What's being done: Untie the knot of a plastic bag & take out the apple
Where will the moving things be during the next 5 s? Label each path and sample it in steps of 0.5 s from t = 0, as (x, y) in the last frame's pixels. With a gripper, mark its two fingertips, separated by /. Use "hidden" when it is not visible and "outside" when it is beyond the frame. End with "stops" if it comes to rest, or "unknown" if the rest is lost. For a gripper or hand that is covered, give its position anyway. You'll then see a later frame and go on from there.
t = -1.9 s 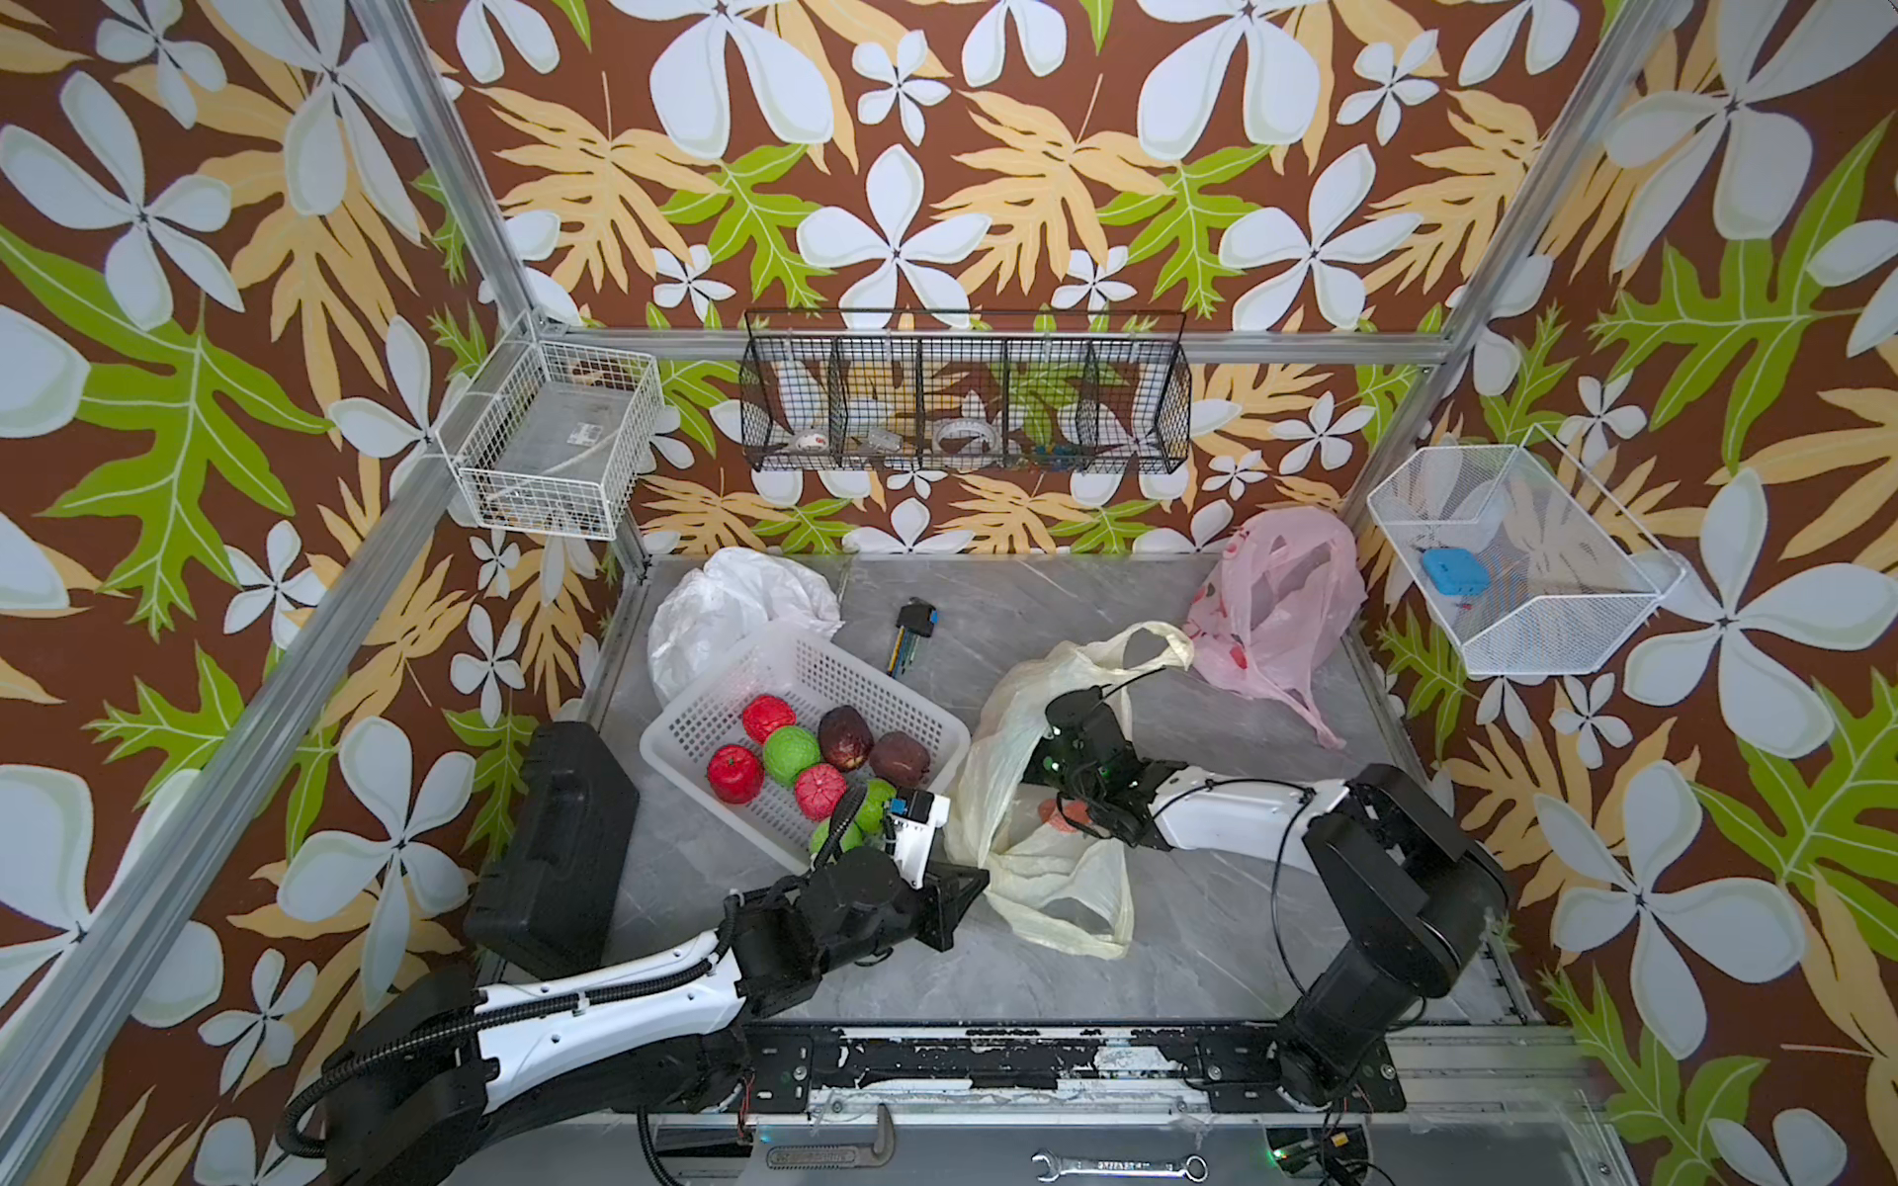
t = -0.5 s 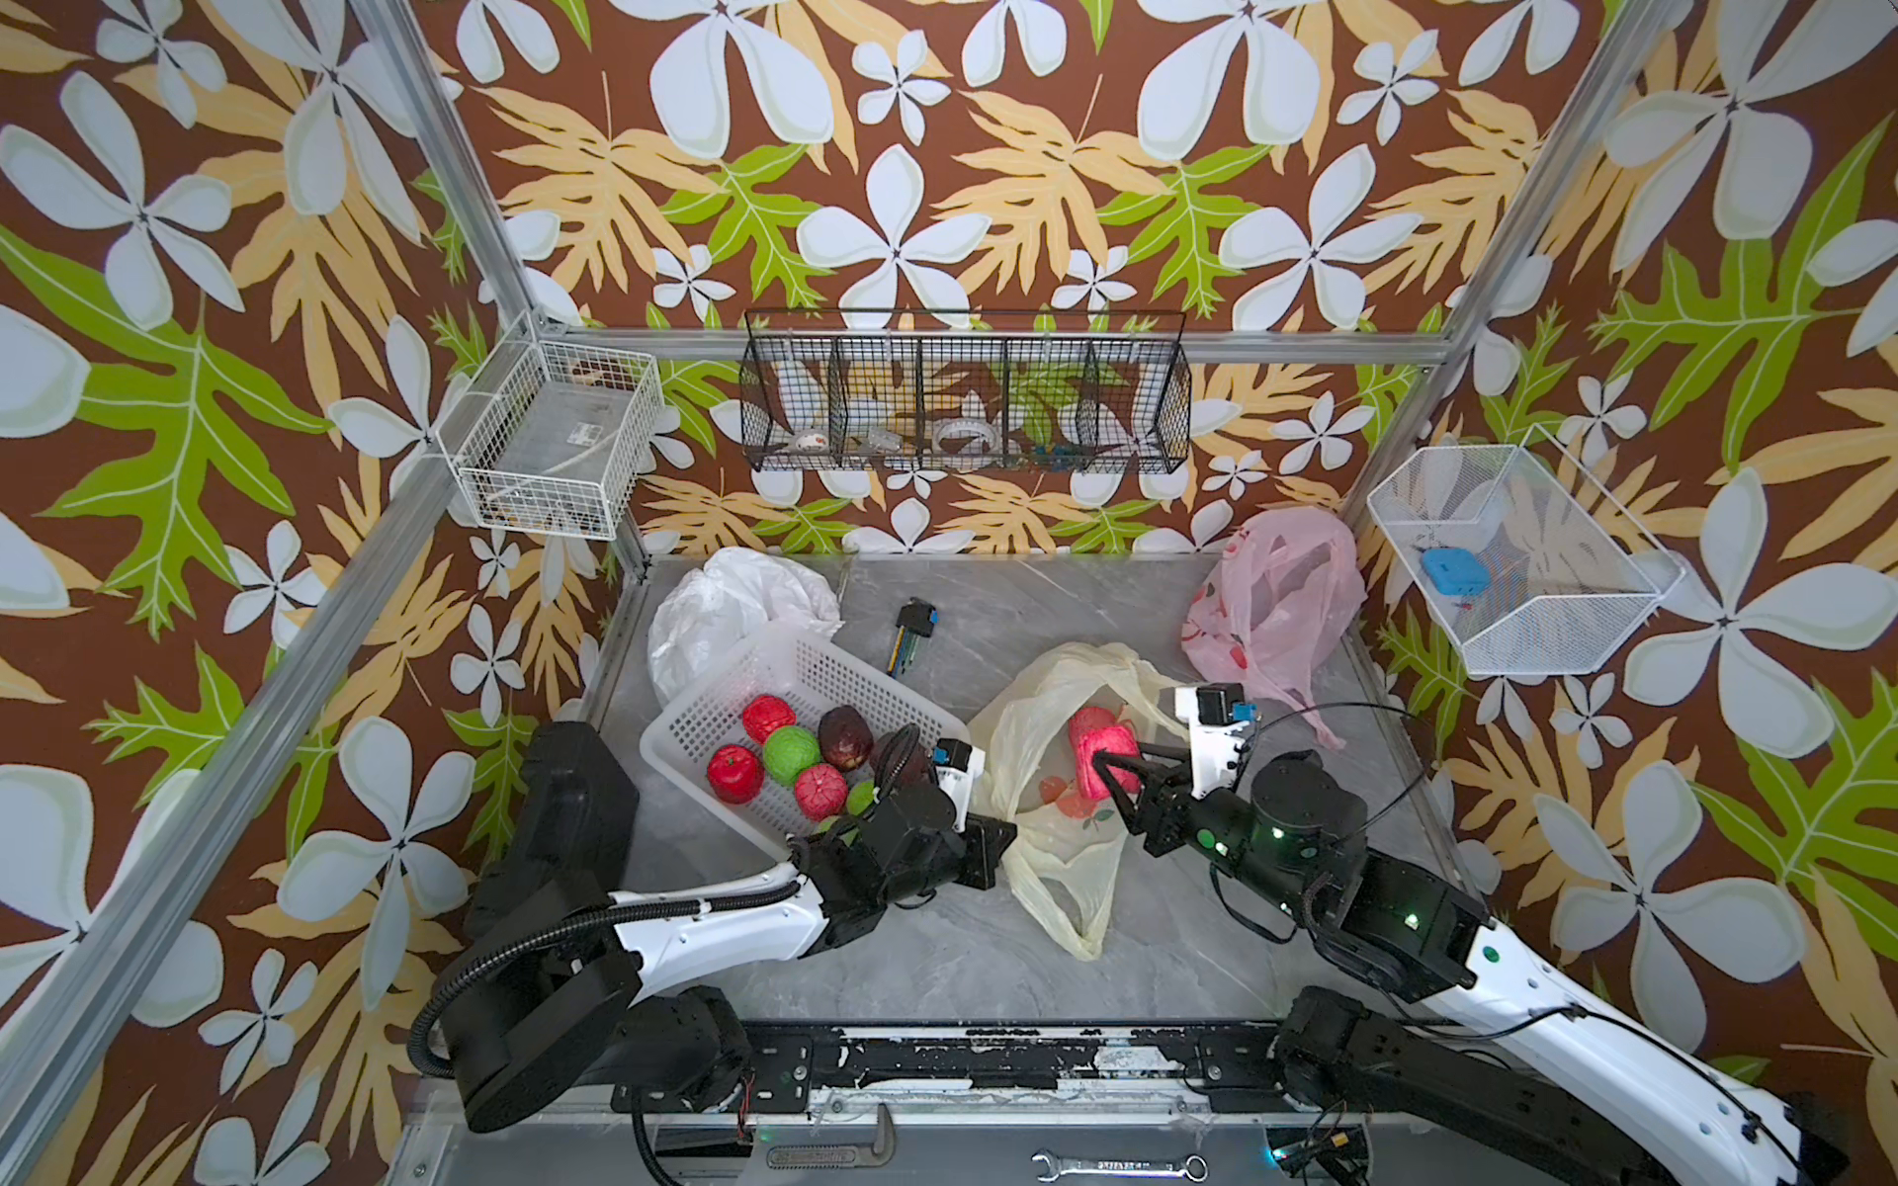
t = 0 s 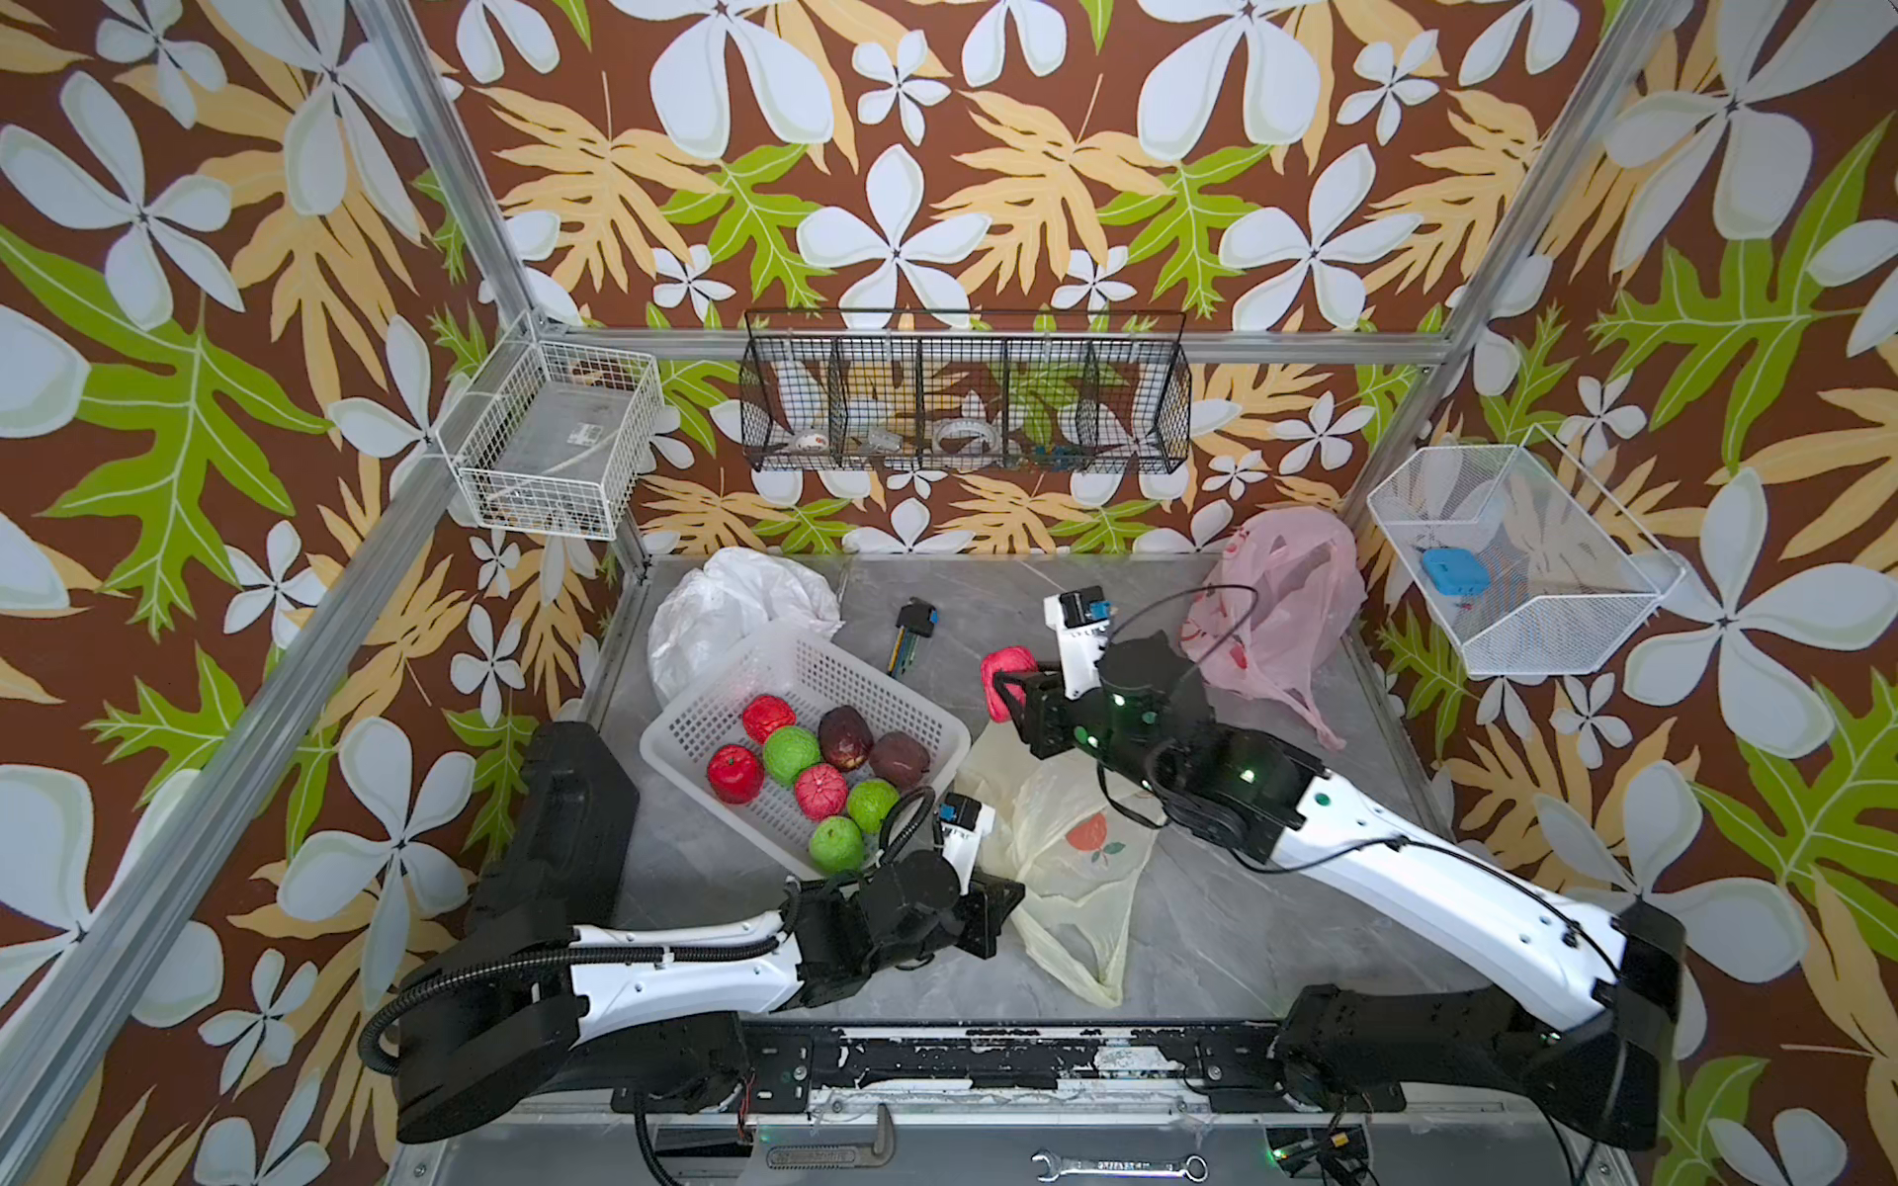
pale yellow plastic bag: (1068, 845) (1056, 854) (1056, 847) (1056, 839) (1059, 843) (1071, 816) (1093, 791) (1100, 796) (1096, 799) stops
red apple: (1011, 682) (848, 697) (816, 740) (784, 783) (771, 801) stops
robot's left gripper: (1021, 889)/(1023, 890) (1007, 915)/(1009, 916) (1001, 915)/(1002, 915) (997, 912)/(998, 912) (1007, 904)/(1008, 905) (1038, 856)/(1039, 857) (1061, 852)/(1063, 852) (1041, 862)/(1042, 863) (999, 884)/(1000, 884) (1007, 866)/(1008, 866) (993, 833)/(994, 834)
robot's right gripper: (998, 679)/(1028, 671) (834, 691)/(858, 680) (778, 760)/(803, 747) (769, 765)/(806, 746) (862, 714)/(906, 690) (1034, 754)/(1079, 736) (1092, 854)/(1113, 850) (1052, 797)/(1067, 795) (1082, 812)/(1100, 810) (1038, 772)/(1056, 766) (1030, 822)/(1040, 816)

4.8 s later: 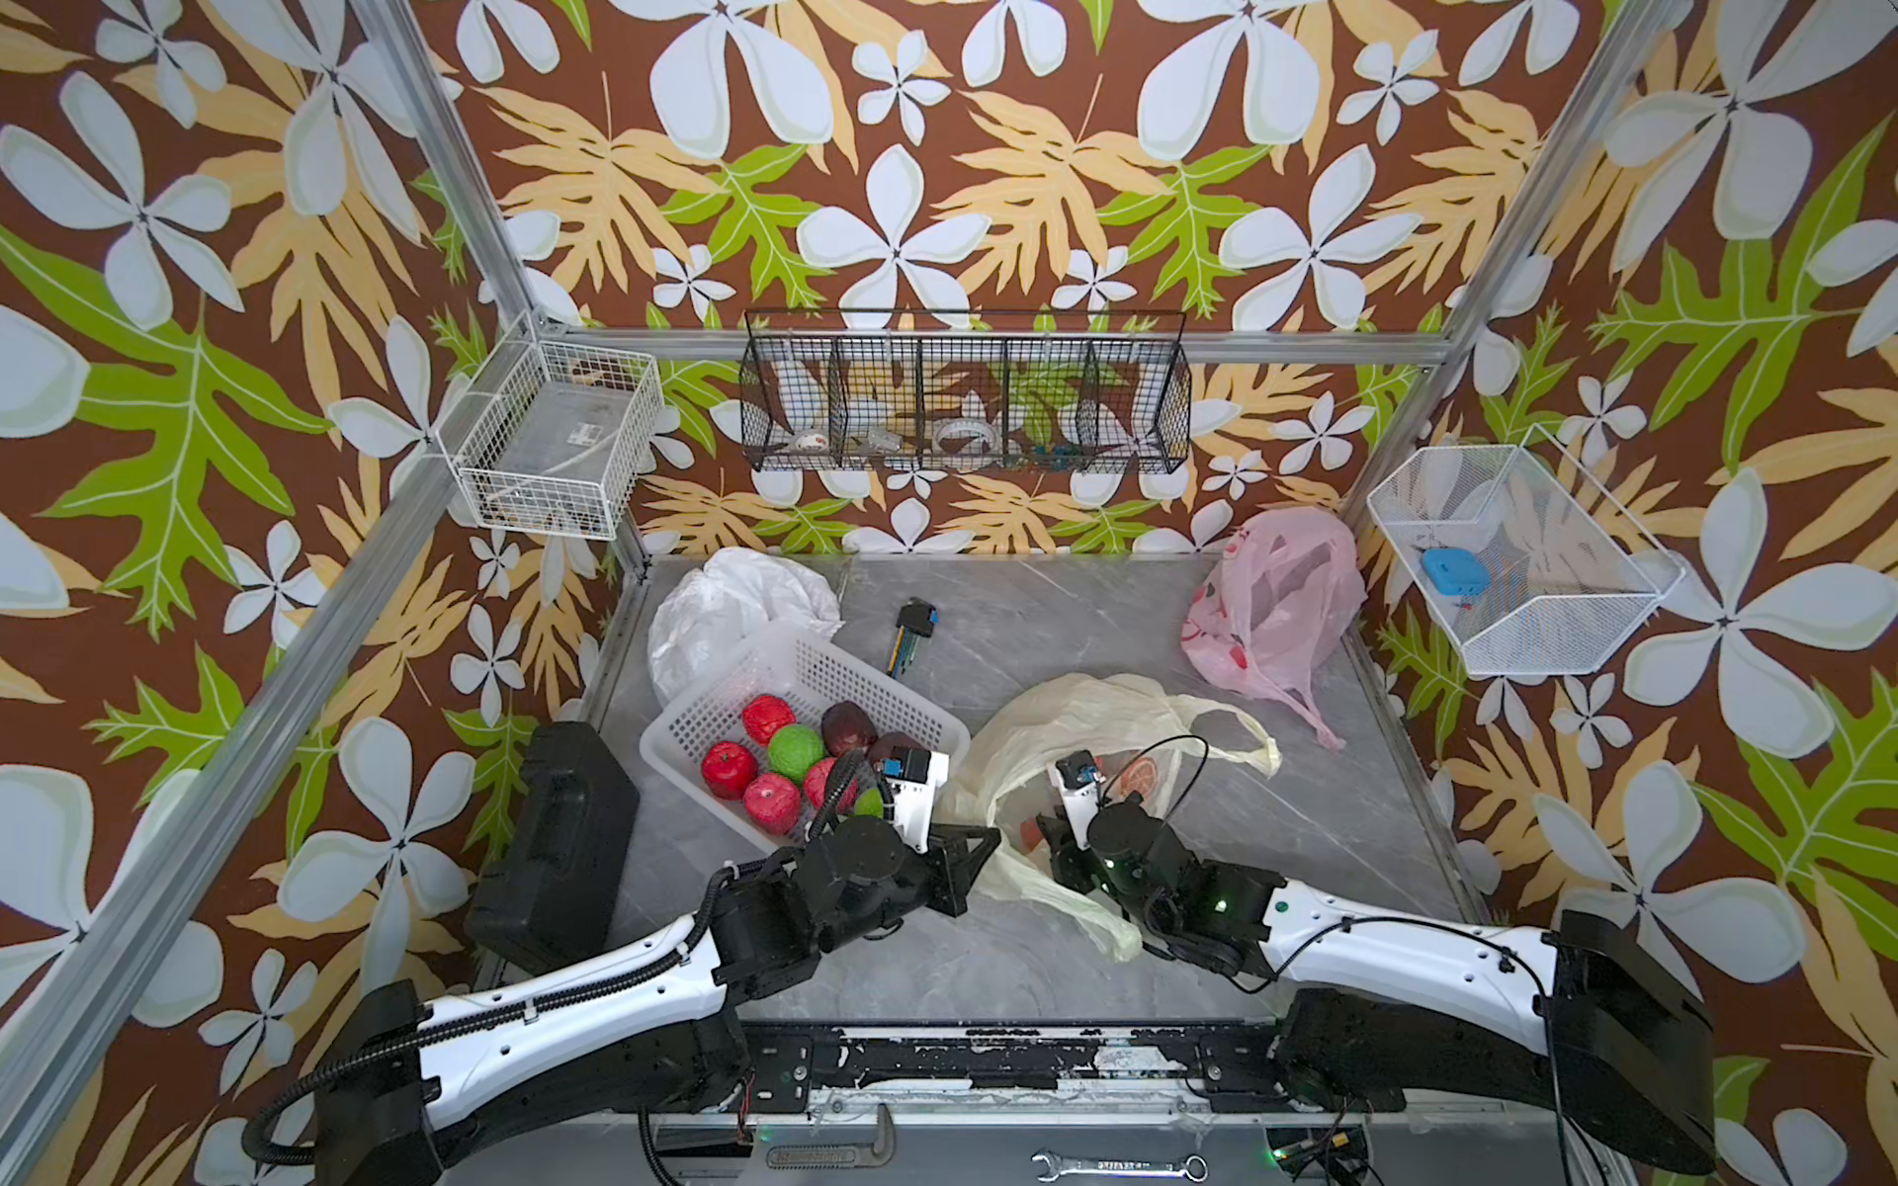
pale yellow plastic bag: (1091, 795) (1070, 820) (1058, 830) (1047, 830) (1032, 830) (1042, 817) (1069, 795) (1095, 774) stops
robot's left gripper: (997, 835)/(998, 836) (982, 839)/(983, 840) (976, 843)/(977, 844) (970, 879)/(971, 880) (968, 901)/(969, 902) (961, 907)/(962, 908) (962, 876)/(963, 876) (1009, 802)/(1010, 802) (1024, 758)/(1025, 758) stops
robot's right gripper: (1038, 821)/(1054, 812) (1009, 826)/(1018, 819) (1005, 820)/(1039, 795) (1021, 783)/(1068, 761) (1008, 786)/(1045, 765) (994, 789)/(1016, 774) (998, 816)/(1023, 796) (1038, 833)/(1063, 810) (1054, 841)/(1078, 818) (1042, 864)/(1062, 837) (1047, 808)/(1071, 782)

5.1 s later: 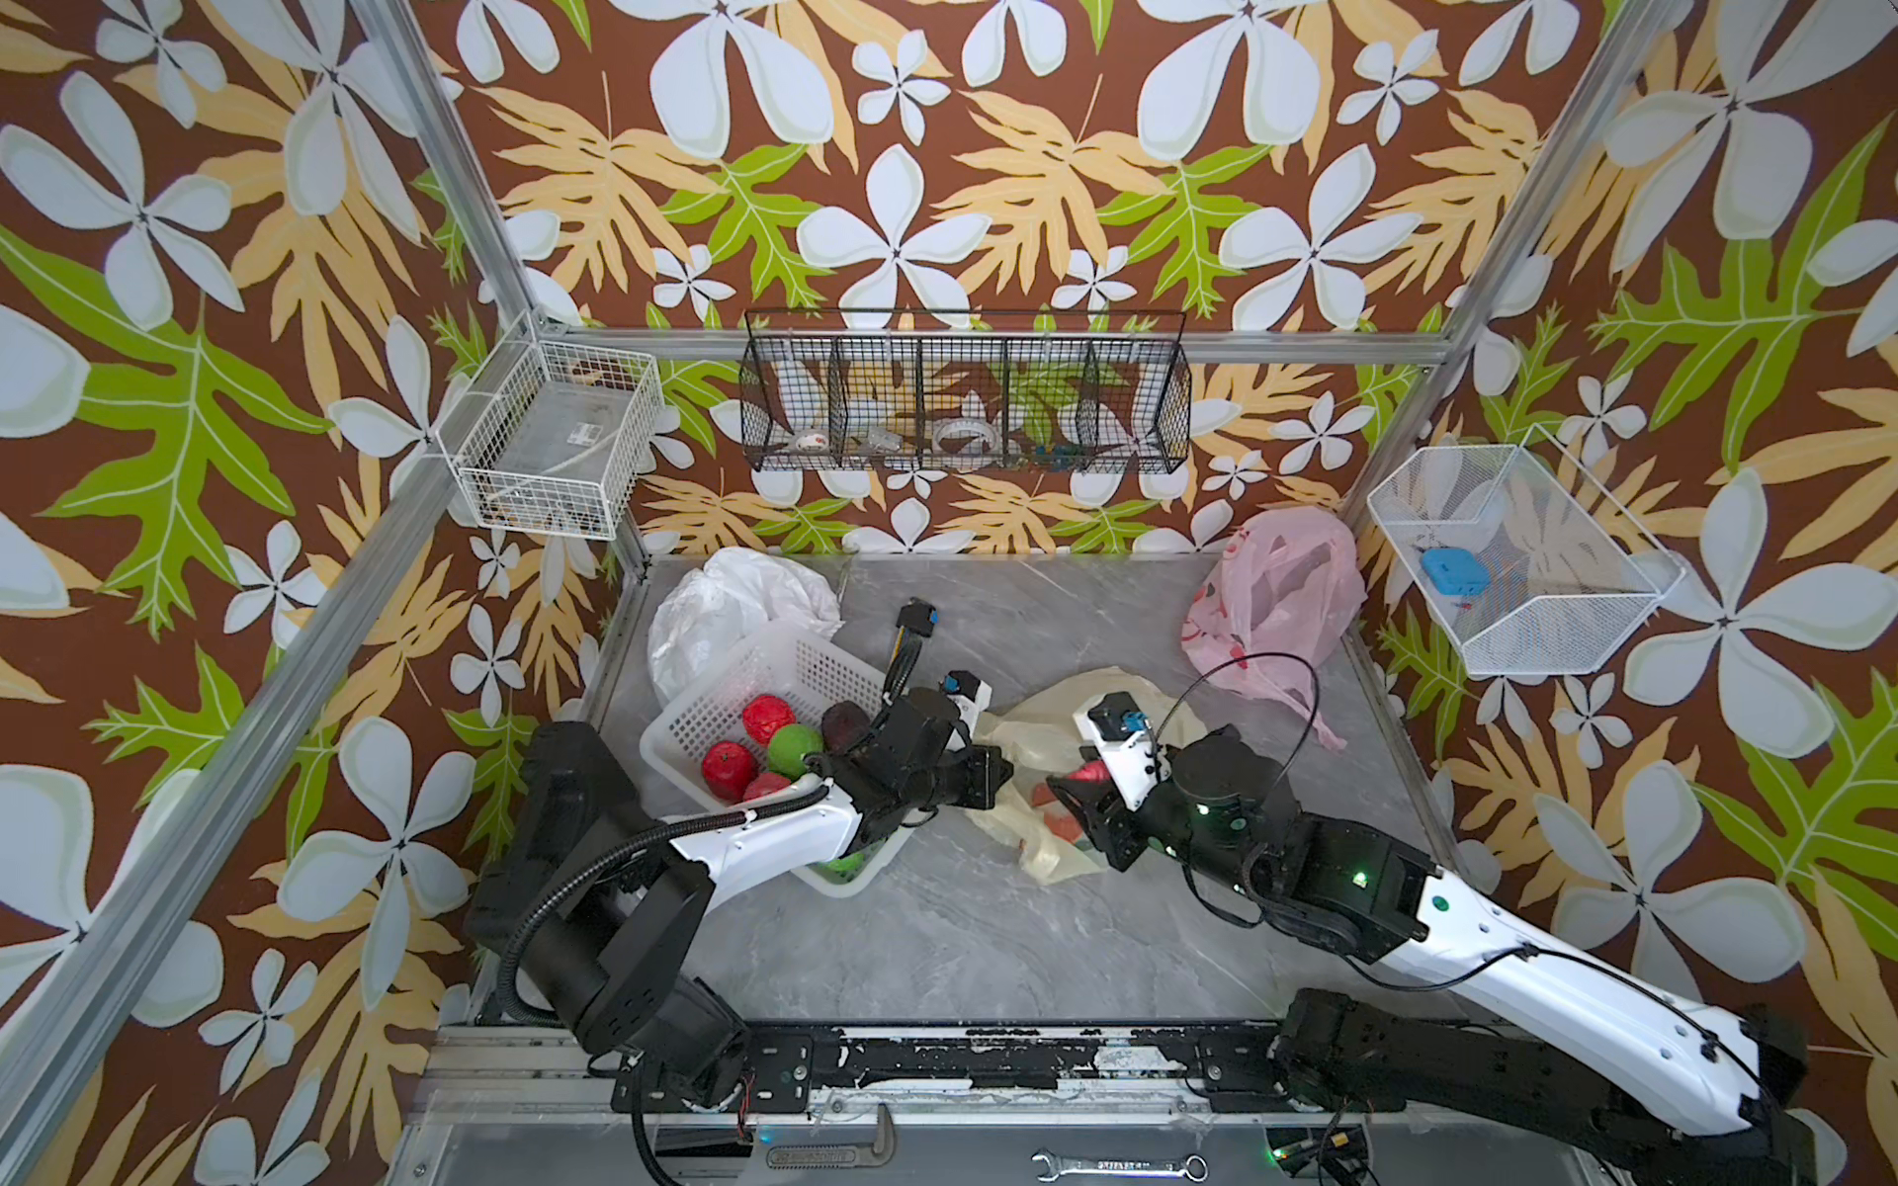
pale yellow plastic bag: (1088, 768) (1086, 834) (1073, 871) (1070, 872) (1077, 805) (1087, 668) (1112, 575) (1106, 566) (1085, 569) stops
red apple: (1091, 789) hidden (869, 720) (858, 738) hidden (857, 762) (848, 753) (857, 759) (857, 759) hidden hidden
robot's left gripper: (1012, 770)/(1013, 771) (1001, 850)/(1002, 851) (978, 875)/(979, 876) (977, 864)/(978, 865) (1005, 779)/(1006, 779) (1049, 579)/(1050, 579) (1079, 526)/(1081, 526) (1035, 551)/(1074, 551) (917, 658)/(937, 657) (849, 753)/(862, 752) (844, 690)/(866, 690)
robot's right gripper: (1050, 781)/(1077, 757) (1002, 669)/(1034, 653) (841, 677)/(866, 663) (822, 691)/(862, 668) (929, 601)/(979, 579) (1122, 618)/(1188, 607) (1161, 661)/(1230, 652) (1122, 675)/(1184, 666) (1050, 721)/(1102, 709) (1025, 719)/(1073, 706) (1036, 725)/(1086, 712)

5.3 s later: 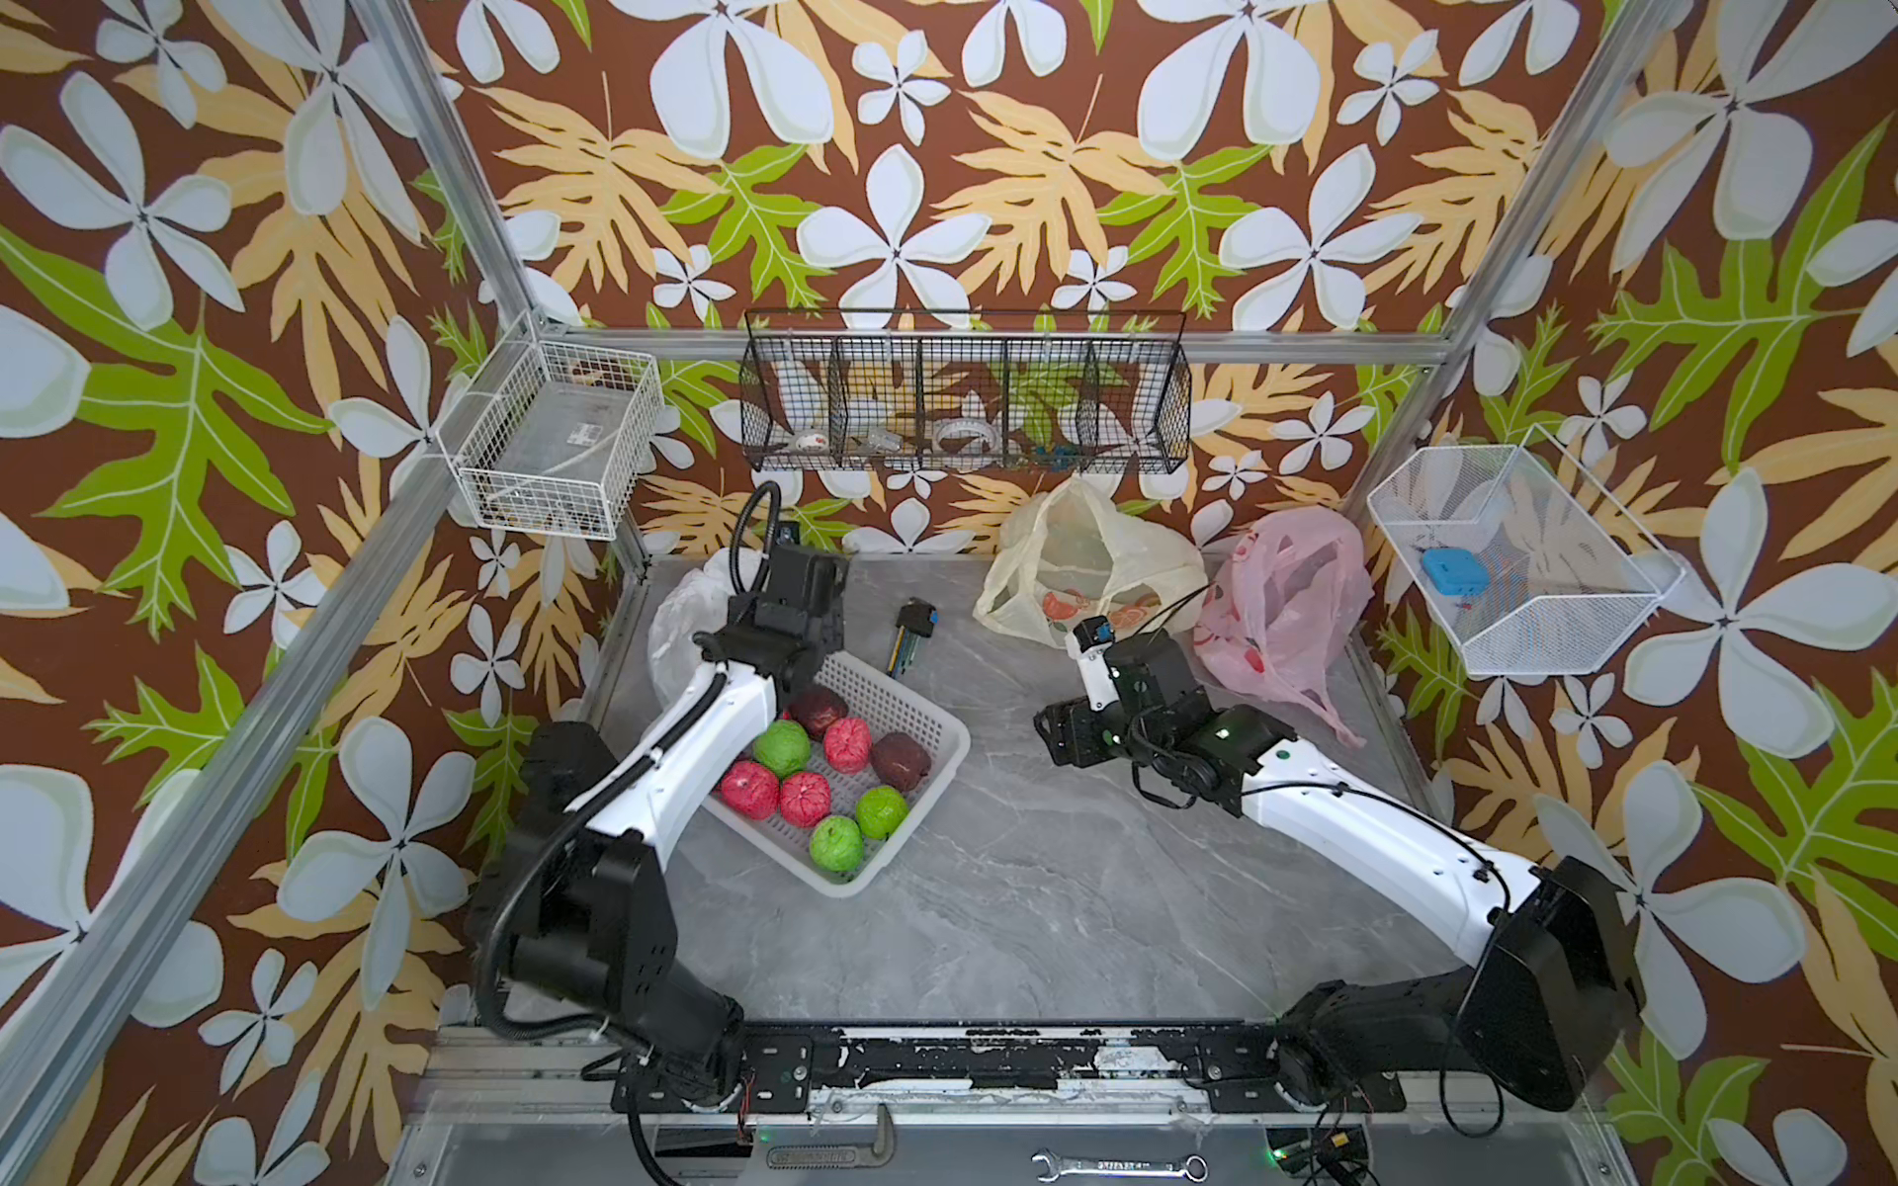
white plastic bag: (739, 626) (741, 628) (740, 629) (728, 611) (753, 593) (807, 584) (1062, 706) (1139, 806) (1159, 833) (1163, 824) (1164, 811)
robot's left gripper: (753, 612)/(817, 610) (699, 556)/(760, 558) (737, 588)/(745, 588) (713, 564)/(715, 564) (695, 533)/(697, 533) (774, 519)/(775, 519) (1018, 633)/(1020, 634) (1026, 742)/(1067, 763) (1041, 765)/(1073, 778) (1110, 795)/(1133, 804) (1056, 753)/(1057, 753)
robot's right gripper: (1035, 723)/(1086, 710) (1038, 724)/(1089, 710) (1029, 718)/(1079, 703) (1042, 704)/(1093, 689) (1061, 700)/(1115, 686) (1097, 696)/(1156, 683) (1154, 704)/(1217, 695) (1137, 735)/(1198, 729) (1152, 766)/(1216, 766) (1175, 785)/(1207, 786) (1226, 745)/(1228, 745)

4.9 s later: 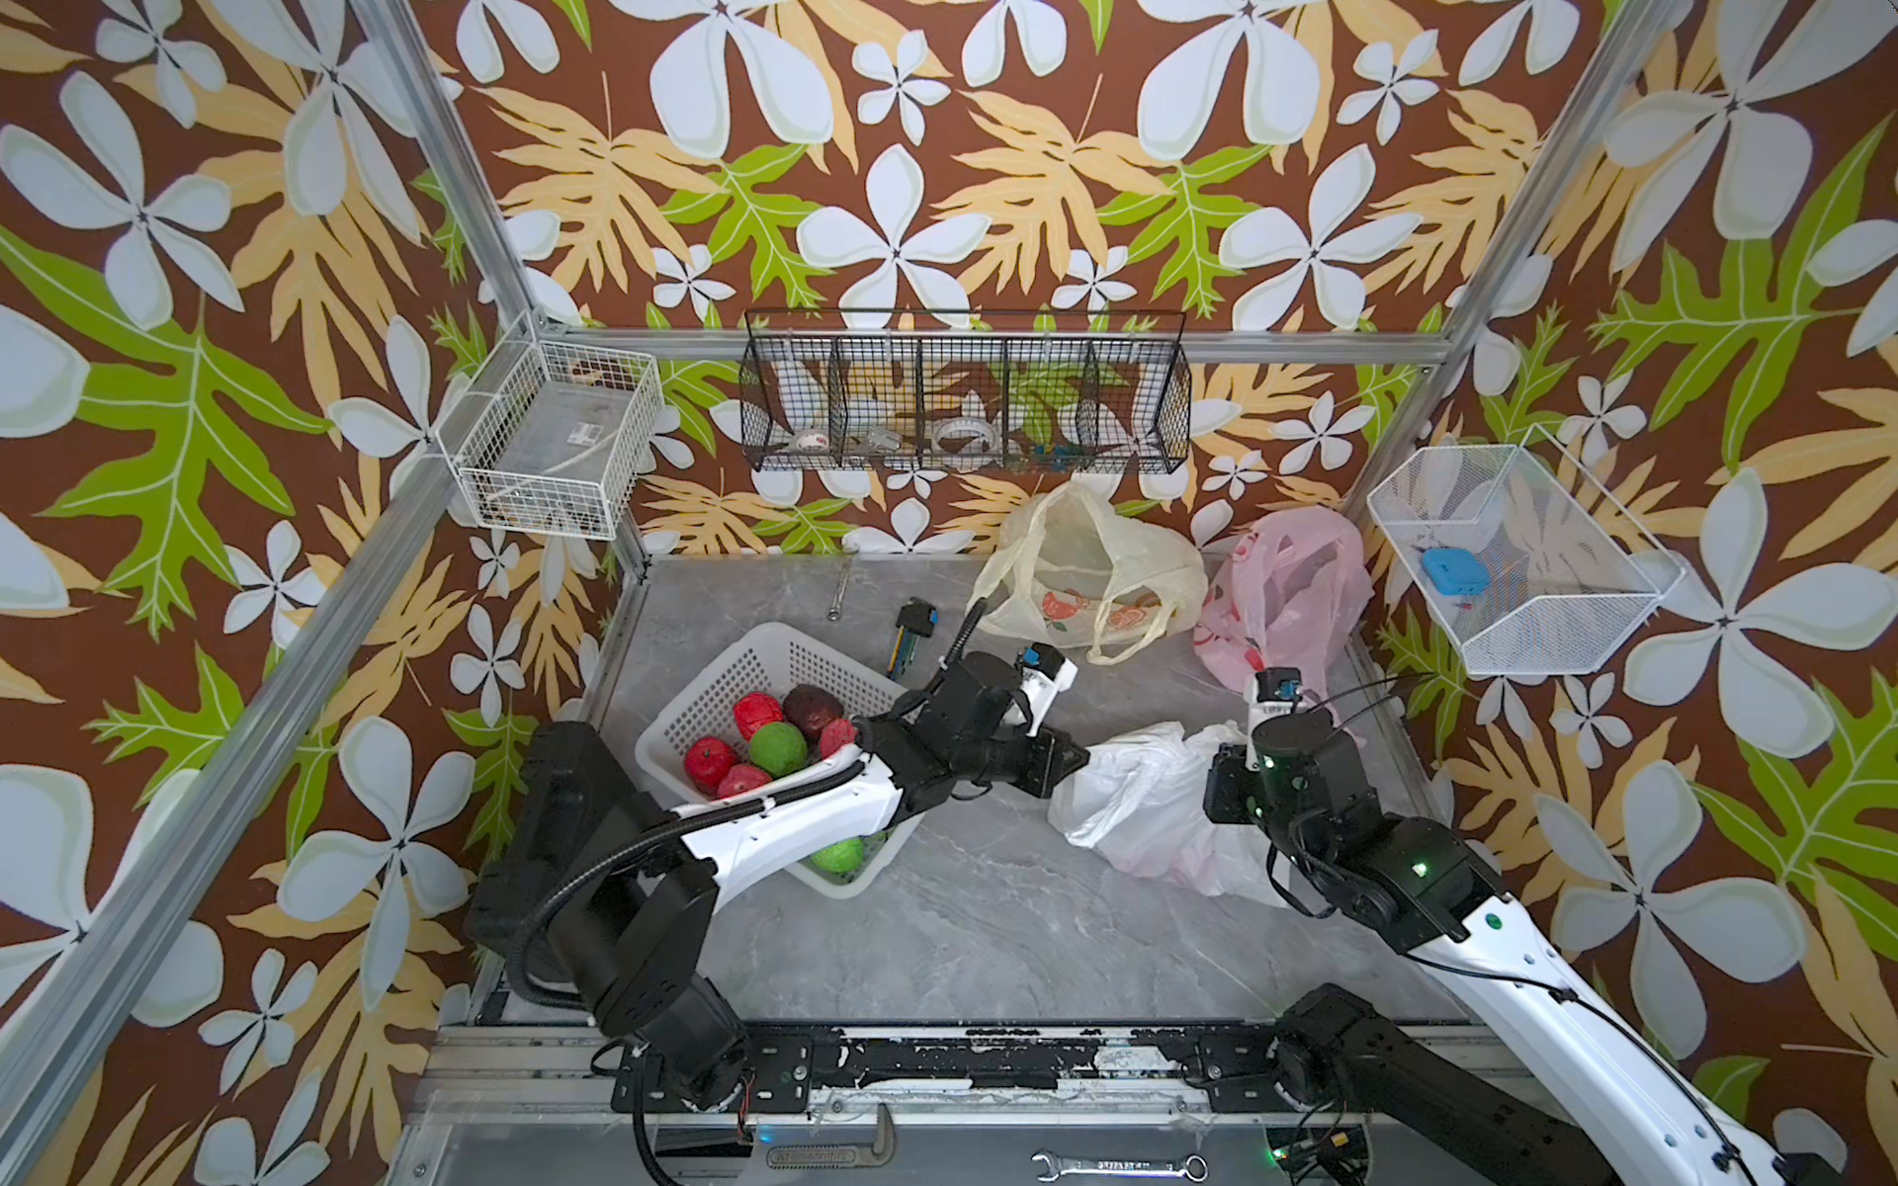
white plastic bag: (1168, 812) (1149, 807) (1140, 804) (1133, 801) (1127, 798) (1130, 804) (1127, 801) (1105, 776) (1084, 780) stops
robot's left gripper: (1087, 758)/(1089, 759) (983, 783)/(1002, 790) (1124, 738)/(1153, 758) (1138, 780)/(1139, 780) (1032, 752)/(1033, 752) (1032, 755)/(1033, 756) (1042, 748)/(1042, 749) (1016, 743)/(1017, 744) (976, 744)/(1006, 764) (1030, 680)/(1044, 689) (1025, 814)/(1039, 827)
robot's right gripper: (1220, 751)/(1222, 751) (1188, 756)/(1190, 756) (1180, 761)/(1182, 761) (1179, 766)/(1181, 765) (1213, 753)/(1215, 753) (1187, 733)/(1254, 729) (1109, 741)/(1164, 715) (1199, 678)/(1201, 678) (1230, 709)/(1244, 712) (1167, 769)/(1216, 781) (1138, 744)/(1139, 744)

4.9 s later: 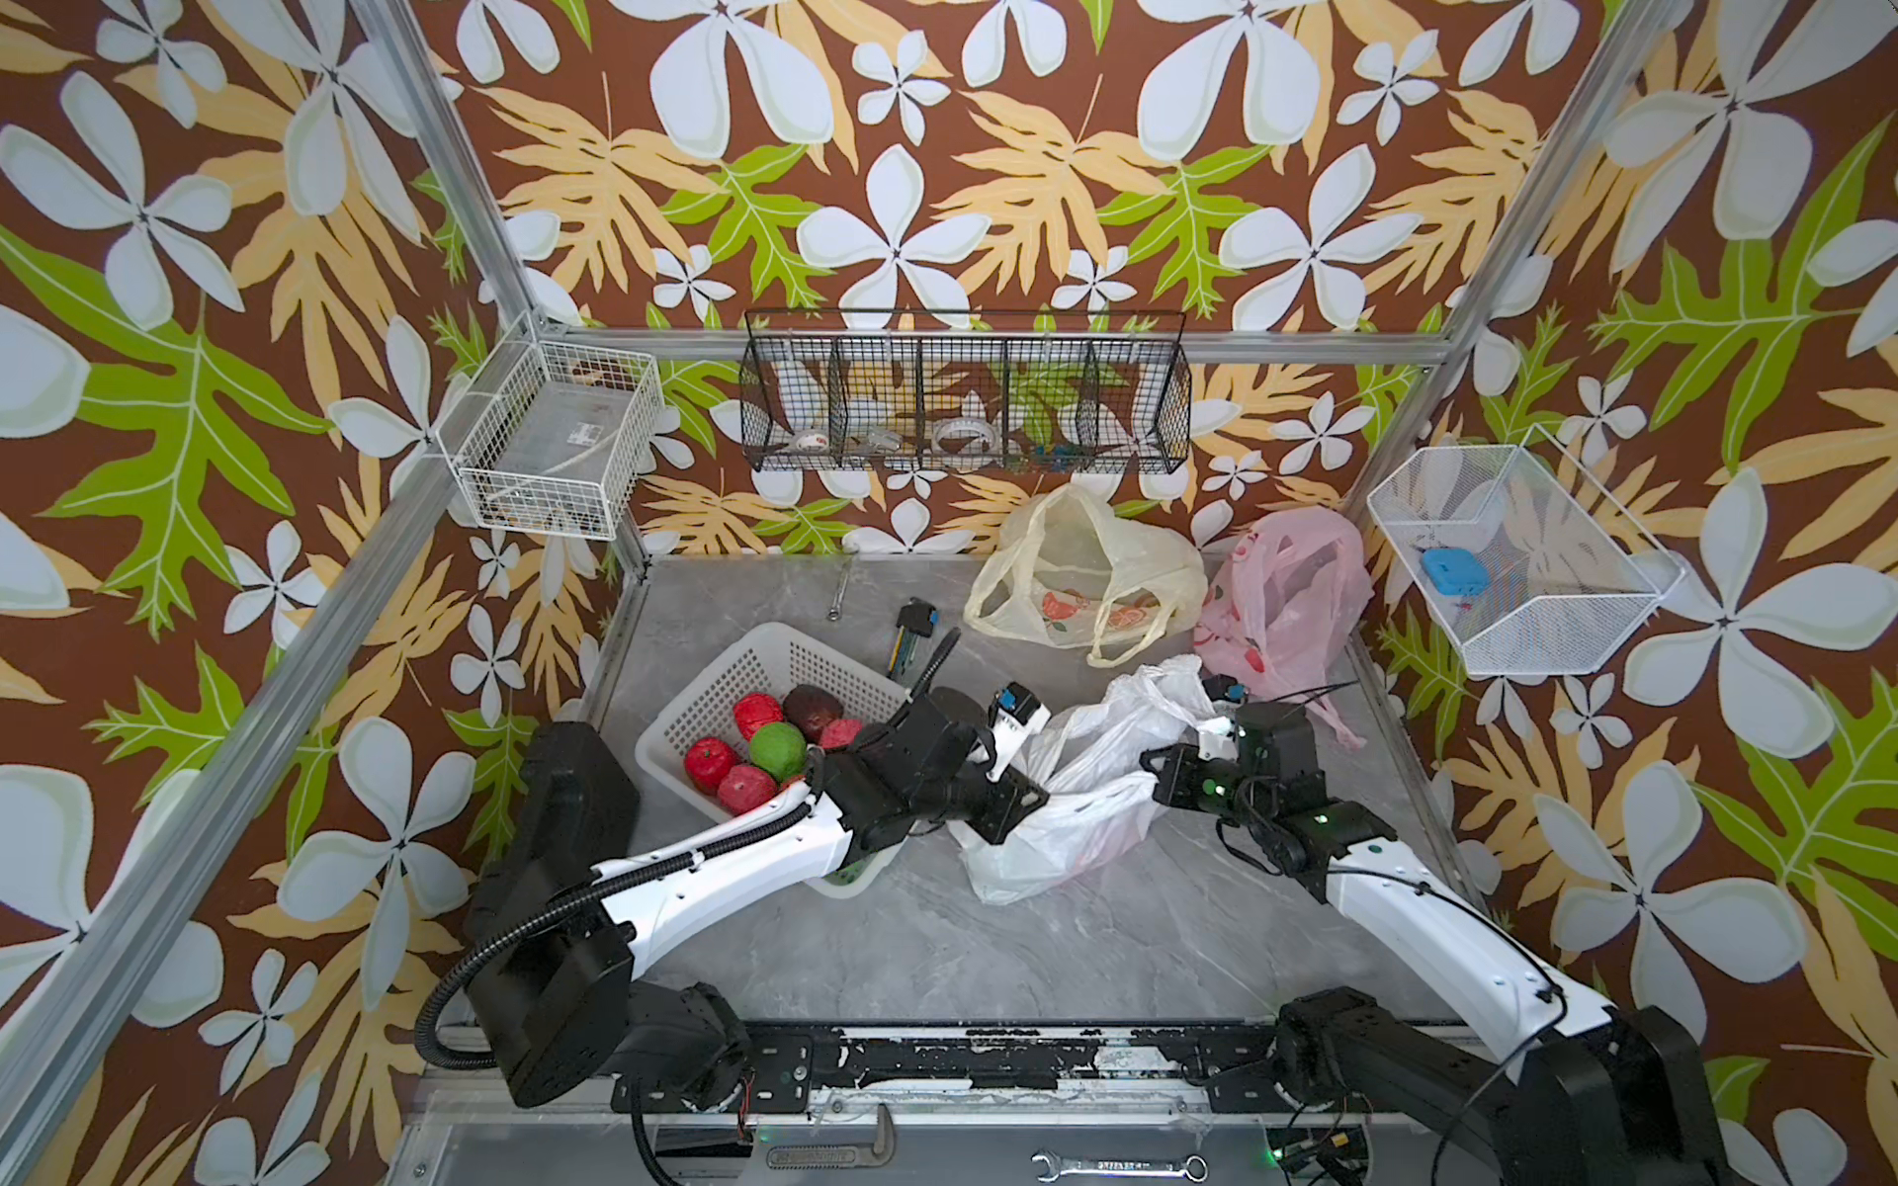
white plastic bag: (1079, 783) (1079, 752) (1077, 744) (1071, 744) (1073, 762) (1079, 768) (1069, 768) (1061, 779) (1057, 793) (1060, 804) (1068, 810)
robot's left gripper: (1033, 787)/(1047, 798) (977, 811)/(1000, 830) (1038, 710)/(1078, 721) (1063, 732)/(1065, 733) (1035, 728)/(1036, 729) (988, 724)/(1006, 726) (1026, 755)/(1033, 757) (1056, 798)/(1066, 801) (1037, 897)/(1044, 901) (1016, 926)/(1024, 929) (1046, 819)/(1070, 828)
robot's right gripper: (1141, 759)/(1142, 759) (1127, 700)/(1165, 700) (1160, 751)/(1195, 758) (1121, 727)/(1161, 738) (1122, 761)/(1142, 765) (1173, 808)/(1211, 818) (1111, 792)/(1148, 793) (1065, 810)/(1079, 807) (1070, 763)/(1100, 764) (1099, 744)/(1130, 754) (1084, 806)/(1119, 808)

